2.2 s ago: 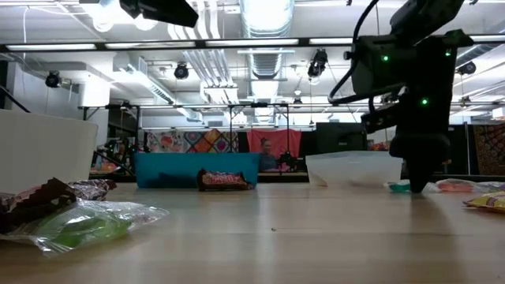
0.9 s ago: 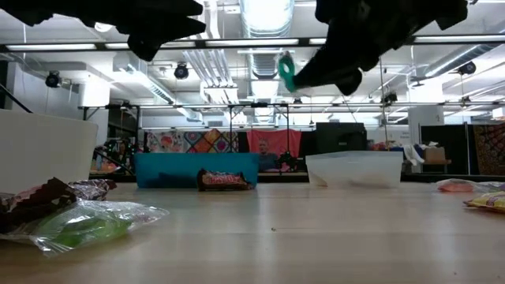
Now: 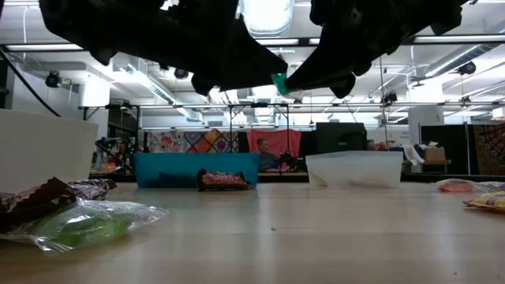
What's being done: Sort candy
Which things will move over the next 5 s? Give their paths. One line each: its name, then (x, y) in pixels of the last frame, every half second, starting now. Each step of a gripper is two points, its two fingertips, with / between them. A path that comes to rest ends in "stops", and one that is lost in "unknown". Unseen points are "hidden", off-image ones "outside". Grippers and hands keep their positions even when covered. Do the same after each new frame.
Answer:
teal ring candy in clear wrapper: (280, 75) (280, 76) (269, 67) (201, 50) (86, 66) (14, 100) hidden hidden hidden hidden hidden
robot's left gripper: (274, 78)/(284, 68) (280, 71)/(285, 67) (279, 63)/(279, 63) (204, 44)/(204, 44) (105, 62)/(105, 62) outside outside outside (162, 43)/(157, 33) (220, 90)/(222, 88) (219, 142)/(223, 150)
robot's right gripper: (287, 87)/(287, 88) (287, 87)/(287, 88) (288, 75)/(288, 85) (296, 64)/(296, 78) (296, 64)/(296, 79) (299, 70)/(299, 84) (304, 77)/(304, 90) stops

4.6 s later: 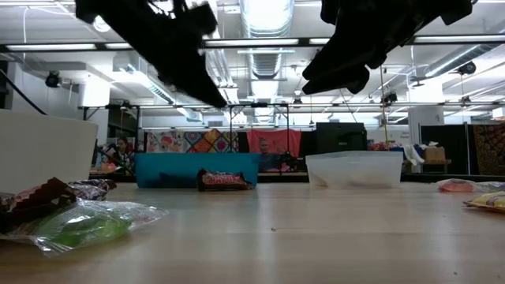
brown Snickers bar: (224, 181) (224, 181) (224, 181) (225, 181) (224, 164) (223, 143) (223, 122) (210, 111) (197, 137) (188, 159) hidden
robot's left gripper: (221, 107)/(224, 107) (218, 148)/(222, 158) (214, 161)/(219, 173) (212, 170)/(217, 183) (212, 172)/(216, 181) (214, 176)/(214, 177) (213, 125)/(214, 126) (200, 107)/(200, 107) (192, 131)/(192, 131) (193, 135)/(192, 138) (199, 119)/(199, 119)
robot's right gripper: (305, 78)/(304, 91) (304, 78)/(304, 91) (305, 78)/(305, 92) (305, 79)/(305, 92) (305, 79)/(305, 92) (307, 81)/(307, 94) (308, 82)/(308, 95) (309, 81)/(310, 95) (313, 77)/(313, 93) (314, 76)/(314, 93) (335, 97)/(340, 116)

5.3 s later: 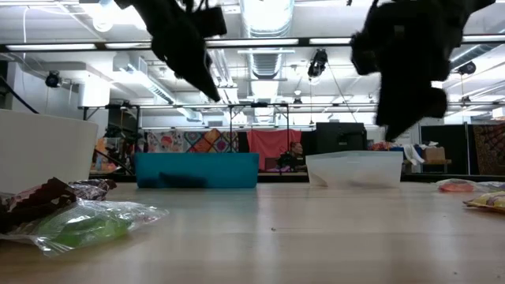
yellow-green ring candy in clear wrapper: (493, 187) (493, 187) (493, 187) (494, 187) (483, 179) (420, 138) (322, 75) (290, 50) (284, 45) (286, 46) (246, 39)
robot's left gripper: (216, 99)/(215, 98) (211, 81)/(208, 81) (211, 75)/(208, 74) (212, 75)/(209, 74) (227, 72)/(226, 70) (246, 65)/(244, 60) (260, 35)/(258, 25) (259, 26)/(257, 14) (290, 43)/(290, 33) (291, 40)/(291, 37) (250, 37)/(250, 36)
robot's right gripper: (381, 126)/(390, 140) outside outside outside (503, 192)/(503, 192) (417, 145)/(417, 146) (312, 70)/(312, 70) (283, 51)/(283, 52) (284, 49)/(284, 49) (285, 50)/(285, 51) (285, 39)/(281, 55)

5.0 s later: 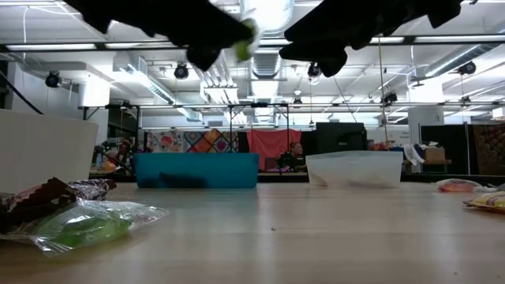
yellow-green ring candy in clear wrapper: (246, 39) (95, 57) hidden hidden hidden hidden hidden hidden hidden hidden hidden
yellow candy packet: (491, 202) (491, 202) (491, 202) (491, 202) (491, 202) (491, 202) (491, 202) (487, 202) (482, 203) (477, 202) (477, 202)
robot's left gripper: (250, 37)/(250, 36) (73, 71)/(73, 71) (10, 127)/(9, 126) (8, 132)/(3, 131) (92, 77)/(86, 71) (159, 33)/(152, 25) (168, 53)/(163, 49) (166, 59)/(161, 56) stops
robot's right gripper: (285, 39)/(281, 55) (287, 42)/(283, 60) (290, 48)/(286, 66) (308, 72)/(307, 89) (383, 115)/(377, 133) outside outside outside (503, 192)/(503, 192) (453, 144)/(453, 144) (470, 162)/(474, 167)

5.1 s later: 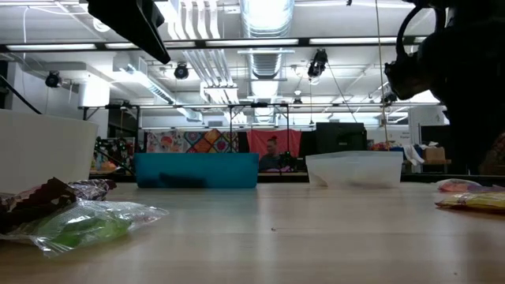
yellow candy packet: (477, 202) (477, 202) (468, 201) (450, 185) (406, 159) (363, 133) (356, 142) (357, 159) (359, 177) stops
robot's left gripper: (166, 61)/(161, 58) (166, 61)/(161, 58) (166, 61)/(161, 58) (166, 61)/(161, 58) (167, 63)/(163, 61) (167, 63)/(164, 61) (167, 63)/(165, 60) (169, 62)/(166, 59) (164, 51)/(159, 44) (143, 28)/(128, 15) (132, 143)/(86, 146)
robot's right gripper: (467, 164)/(473, 170) (479, 198)/(488, 200) (461, 203)/(464, 203) (428, 175)/(428, 175) (361, 100)/(361, 100) (354, 110)/(354, 110) (361, 132)/(361, 132) (353, 138)/(359, 136) (347, 119)/(355, 118) (342, 94)/(349, 96) (342, 92)/(349, 94)

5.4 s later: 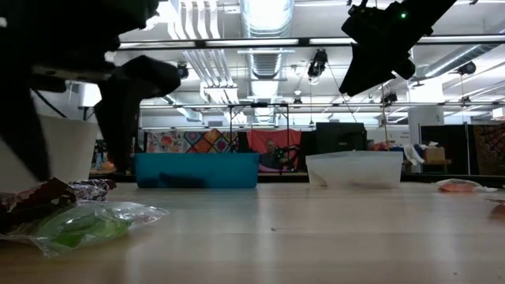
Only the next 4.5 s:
shiny brown and silver candy bar: (89, 190) (89, 184) (88, 177) (153, 119) (194, 101) (197, 135) (197, 144) hidden hidden hidden
dark brown candy packet: (33, 206) (20, 206) (7, 205) stops
robot's left gripper: (119, 169)/(50, 179) (109, 201)/(45, 216) (91, 196)/(83, 198) (160, 93)/(155, 93) (195, 105)/(195, 106) (193, 140)/(193, 140) (193, 146)/(194, 146) (195, 144)/(196, 144) (218, 95)/(217, 92) (217, 27)/(214, 21)
robot's right gripper: (342, 91)/(349, 94) (343, 91)/(349, 93) (343, 91)/(349, 93) (343, 91)/(349, 94) (344, 94)/(350, 96) (344, 94)/(350, 96) (344, 93)/(351, 96) (345, 95)/(351, 97) (369, 111)/(375, 114) (431, 137)/(438, 138)

